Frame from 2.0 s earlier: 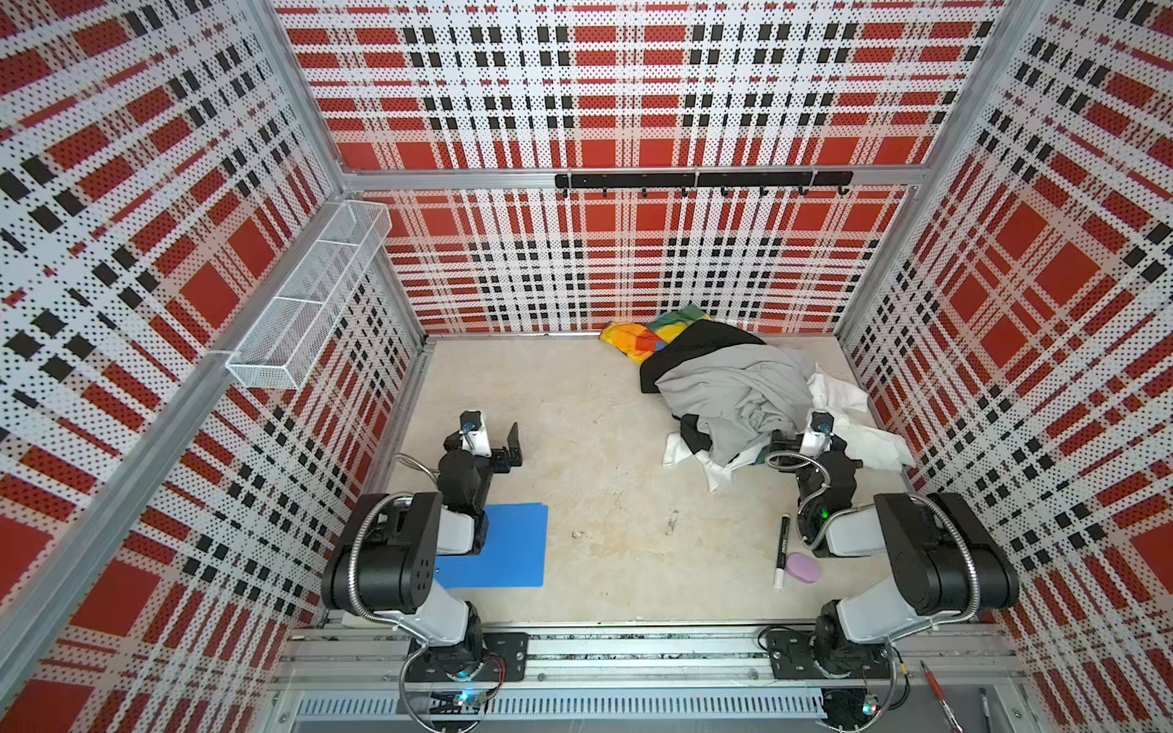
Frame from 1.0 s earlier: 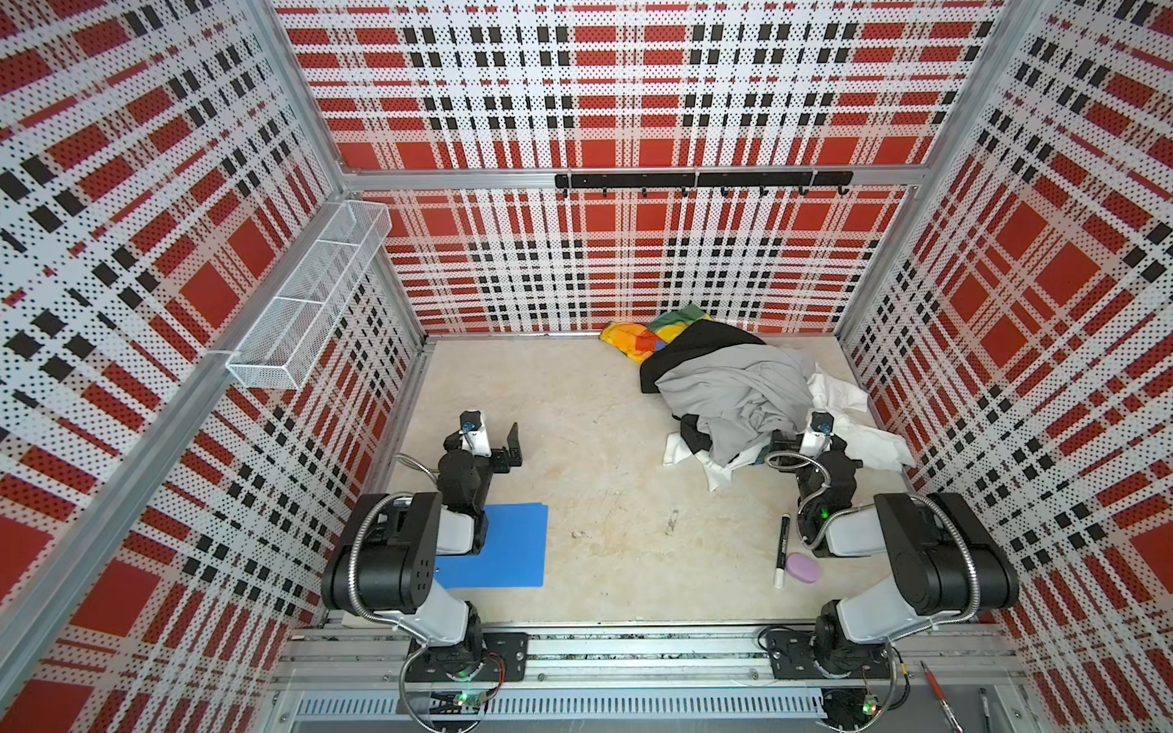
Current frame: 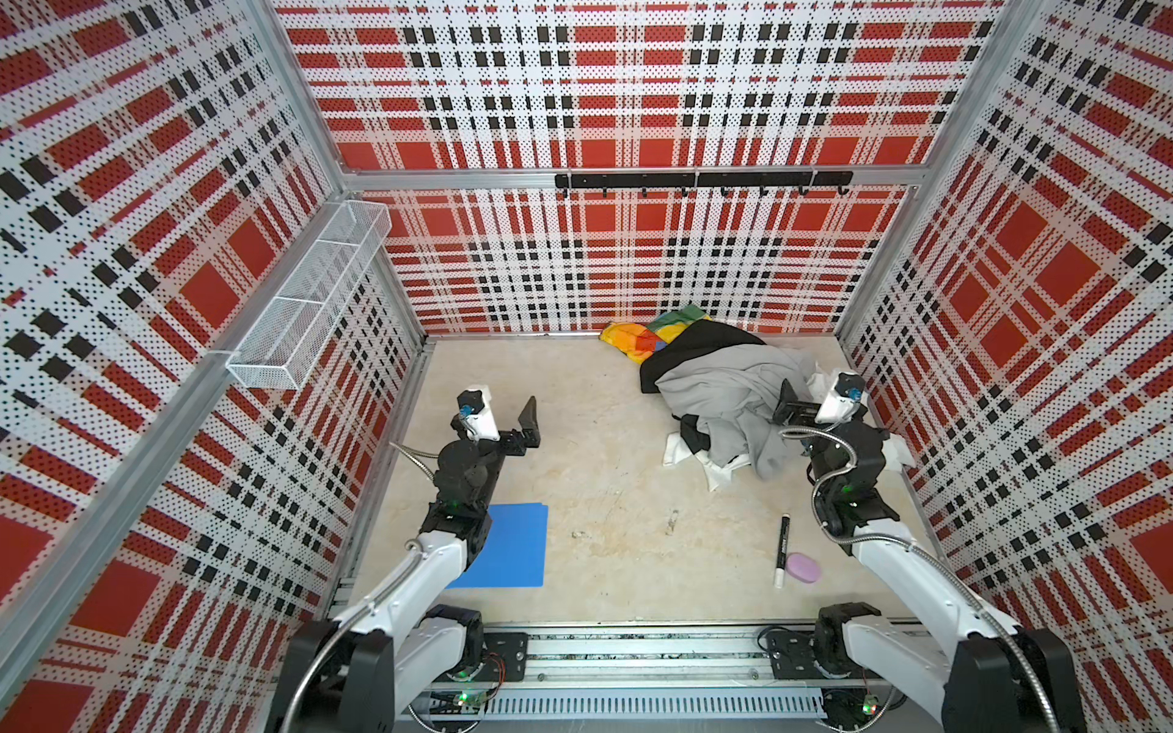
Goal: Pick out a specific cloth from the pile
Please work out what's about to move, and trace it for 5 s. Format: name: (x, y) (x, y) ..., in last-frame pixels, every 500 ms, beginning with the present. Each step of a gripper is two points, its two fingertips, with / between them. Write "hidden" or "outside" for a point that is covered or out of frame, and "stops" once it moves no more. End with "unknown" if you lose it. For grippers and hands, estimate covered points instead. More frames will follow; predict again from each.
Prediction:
grey cloth: (740, 398) (740, 398) (740, 398) (740, 398) (740, 398) (739, 393) (740, 377) (768, 385) (770, 387) (768, 377) (765, 376)
red and blue patterned cloth: hidden hidden hidden hidden hidden hidden (699, 377) (727, 394) (718, 409) (722, 399) (721, 399)
left gripper: (484, 396)/(533, 396) (514, 429)/(553, 426) (525, 442)/(559, 438) stops
right gripper: (786, 379)/(834, 381) (748, 384)/(780, 380) (696, 413)/(723, 404) (687, 438)/(713, 431) (687, 453)/(703, 448) (697, 426)/(704, 424) (716, 354)/(723, 353) (756, 376)/(769, 377) (706, 390)/(731, 387) (663, 427)/(689, 419) (676, 451)/(699, 444)

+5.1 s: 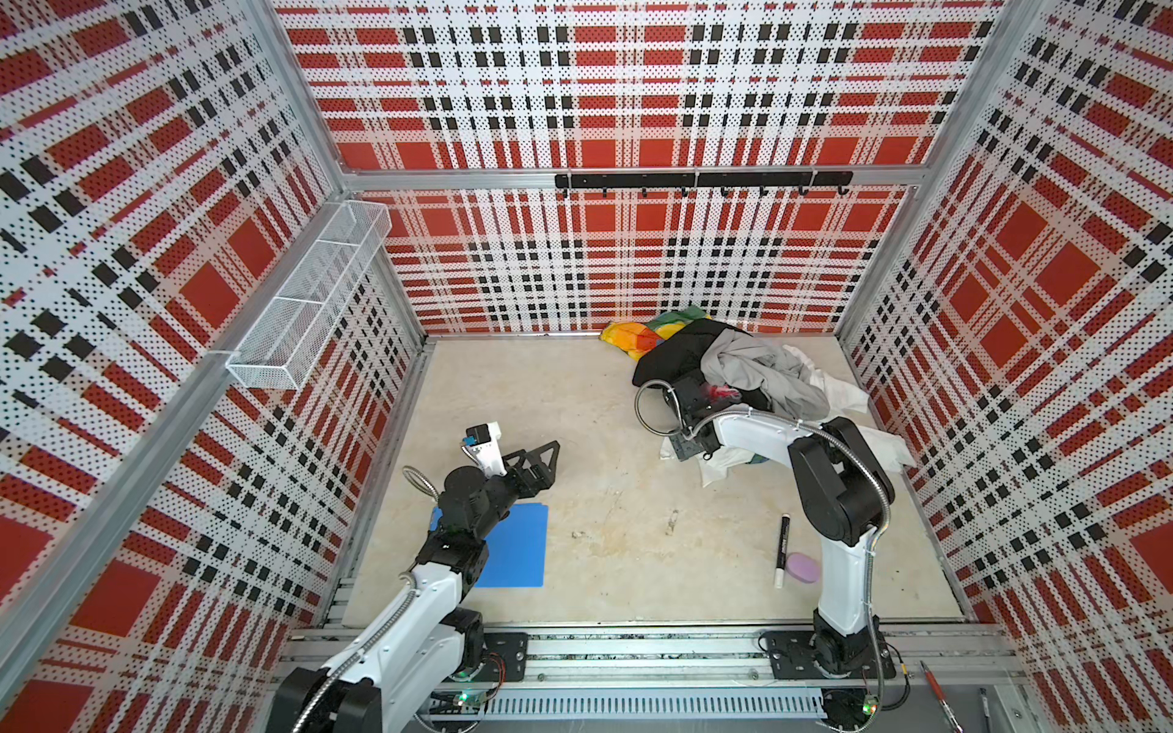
white shirt: (713, 445) (715, 443) (687, 387) (685, 407) (682, 431) (678, 429) (678, 429) (678, 429) (680, 431) (681, 428) (677, 417)
grey cloth: (764, 376) (762, 376) (770, 416) (771, 410) (772, 395) (773, 385) stops
red and blue patterned cloth: (720, 399) (717, 401) (720, 372) (716, 380) (709, 392) (706, 388) (709, 392) stops
left gripper: (526, 449)/(559, 442) (524, 447)/(557, 440) (524, 447)/(557, 440) (528, 450)/(561, 442) (541, 449)/(575, 444) (563, 442)/(598, 440) (629, 423)/(648, 431) (661, 434)/(672, 445) (667, 427)/(672, 432) (673, 402)/(674, 406) (672, 380)/(674, 384)
right gripper: (680, 458)/(702, 451) (684, 445)/(691, 443) (684, 339)/(689, 337) (685, 369)/(696, 365) (692, 416)/(713, 408) (711, 425)/(737, 414) (735, 445)/(774, 440) stops

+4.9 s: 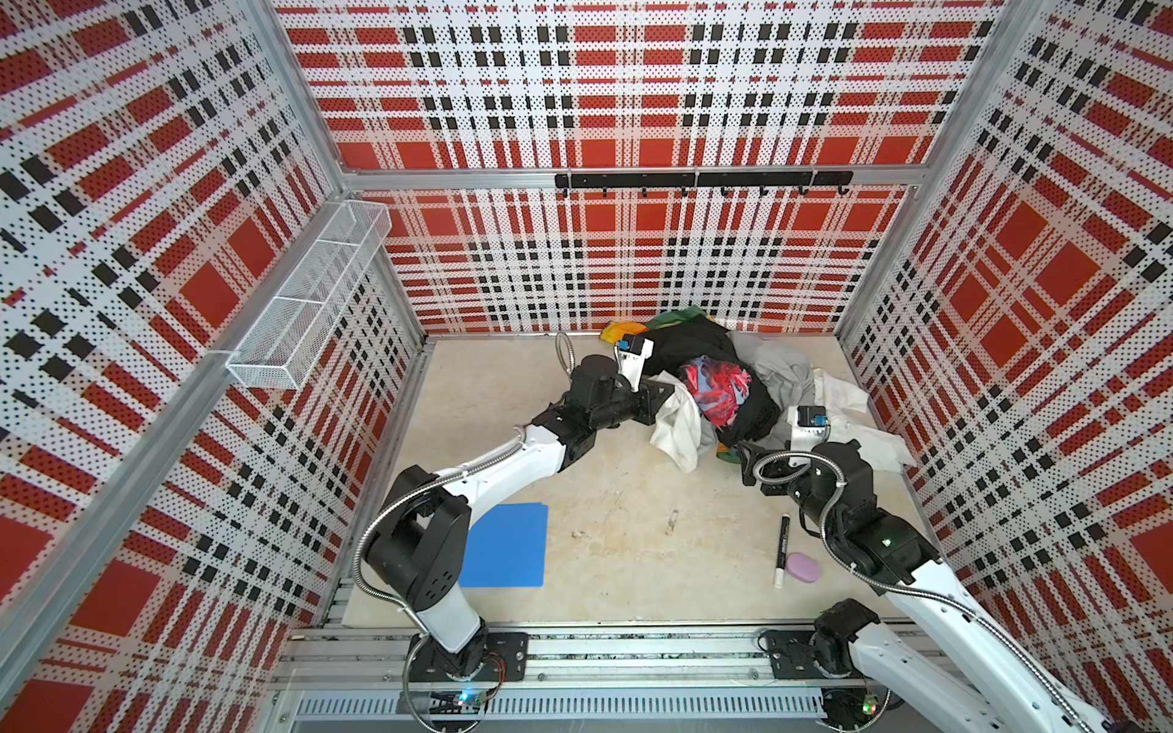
white shirt: (678, 421) (673, 401) (665, 420) (653, 427) (644, 423) (621, 399) (614, 358) (607, 335) (534, 334) (470, 352) (514, 346)
red and blue patterned cloth: (715, 390) (724, 387) (726, 403) (708, 412) (695, 418) (683, 423) stops
left gripper: (673, 387)/(674, 390) (671, 354)/(674, 357) (676, 313)/(680, 317) (659, 321)/(663, 324) (640, 303)/(644, 306) (633, 215)/(636, 218) (611, 140)/(616, 143) (580, 116)/(585, 119) (445, 67)/(452, 69) (399, 63)/(406, 65) (435, 127)/(443, 129)
right gripper: (740, 445)/(779, 440) (742, 445)/(781, 440) (740, 447)/(779, 442) (738, 447)/(776, 442) (733, 448)/(771, 442) (724, 451)/(763, 443) (724, 449)/(764, 442) (726, 451)/(766, 443) (723, 451)/(763, 443) (715, 449)/(755, 442) (696, 454)/(735, 441)

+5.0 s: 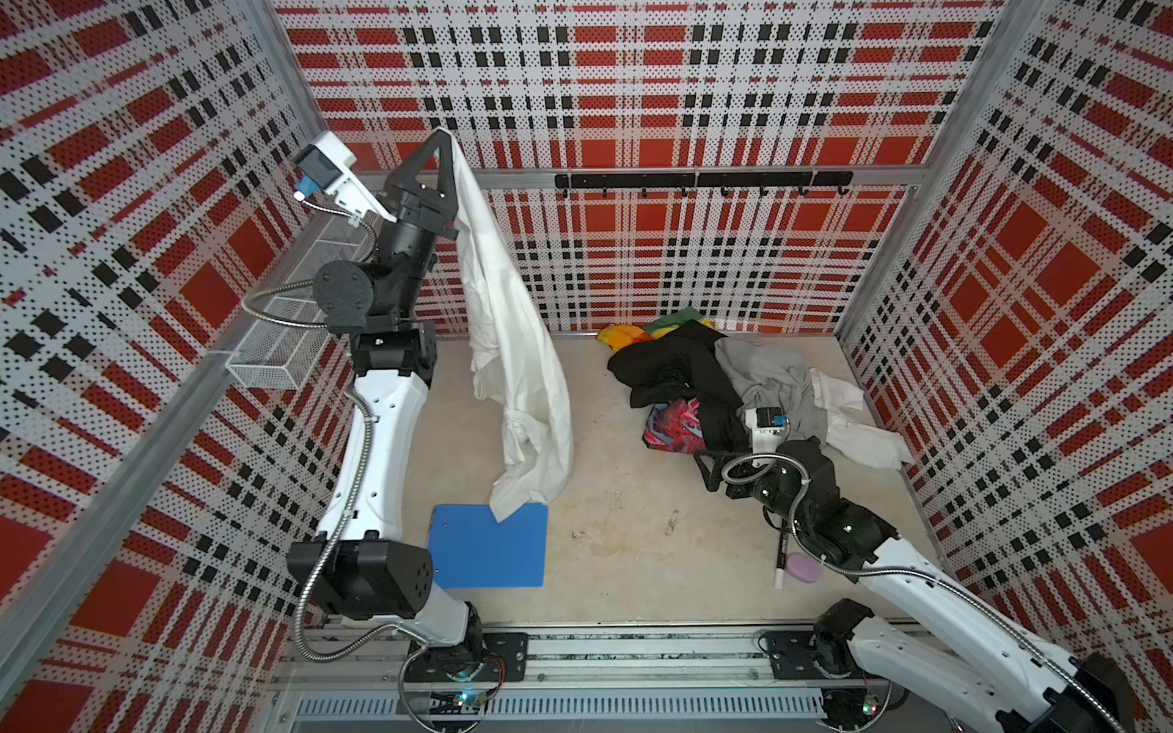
white shirt: (515, 348) (495, 317) (438, 346) (475, 305) (480, 299) (504, 370) (514, 384) (527, 411) (532, 423) stops
left gripper: (440, 130)/(447, 132) (372, 86)/(379, 90) (367, 81)/(374, 83) (384, 77)/(391, 79) (402, 97)/(409, 99) (465, 195)/(470, 198) (469, 225)/(475, 229) (487, 307)/(493, 310) (507, 376)/(513, 379) (505, 403)/(517, 402) (507, 403)/(526, 400)

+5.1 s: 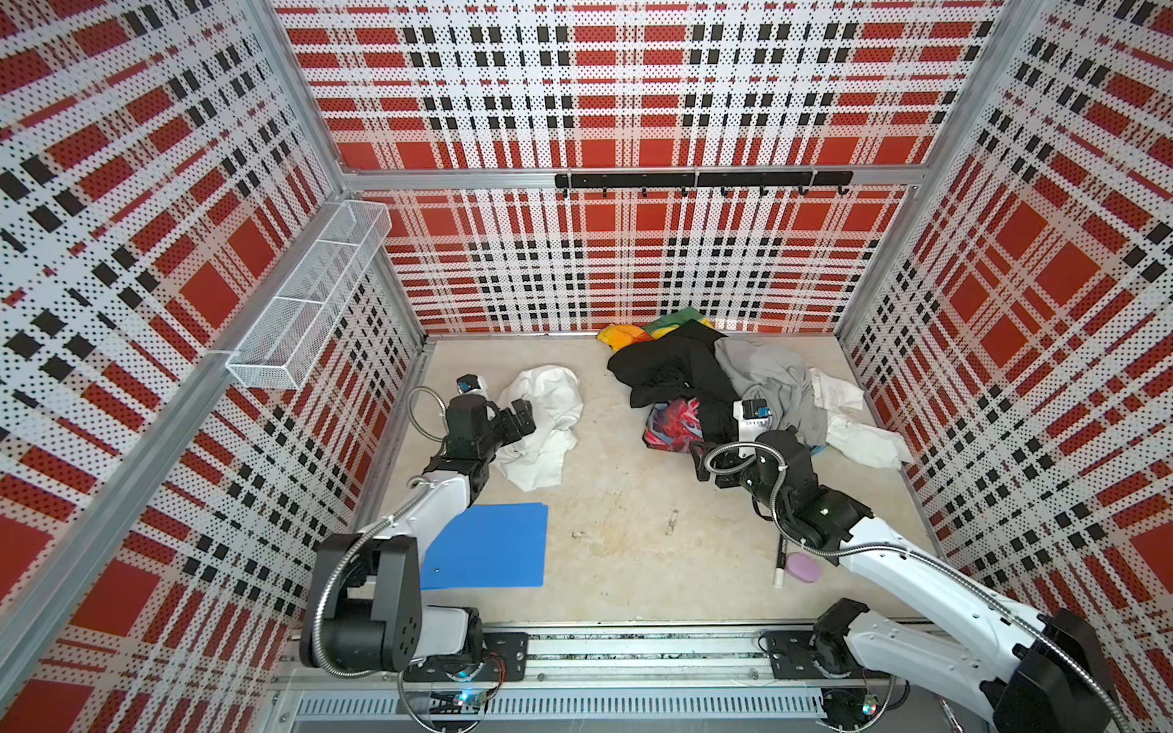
white shirt: (535, 423) (535, 423) (535, 423) (513, 416) stops
left gripper: (508, 403)/(528, 399) (527, 399)/(546, 399) (550, 416)/(566, 421) (533, 394)/(548, 401) (526, 396)/(546, 398) (526, 408)/(546, 408) (511, 402)/(536, 400) (490, 412)/(526, 410) (475, 420)/(517, 418) (470, 421)/(517, 420) (466, 421)/(512, 420)
right gripper: (691, 445)/(728, 434) (692, 440)/(730, 431) (695, 440)/(733, 431) (698, 445)/(737, 436) (700, 445)/(739, 436) (703, 446)/(741, 437) (706, 446)/(745, 437) (721, 439)/(763, 433) (734, 434)/(778, 430) (745, 428)/(789, 425) (766, 422)/(810, 422)

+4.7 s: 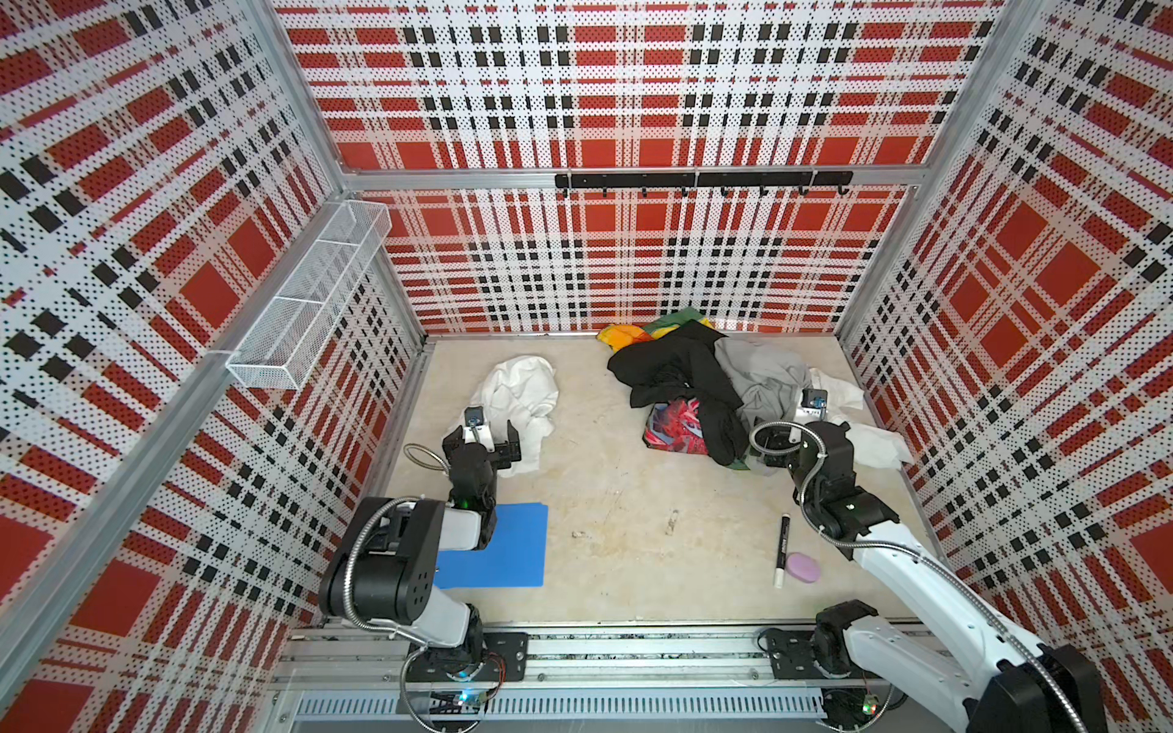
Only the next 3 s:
right gripper: (757, 418)/(801, 416) (773, 426)/(817, 427) (783, 432)/(827, 434) (778, 434)/(822, 434) stops

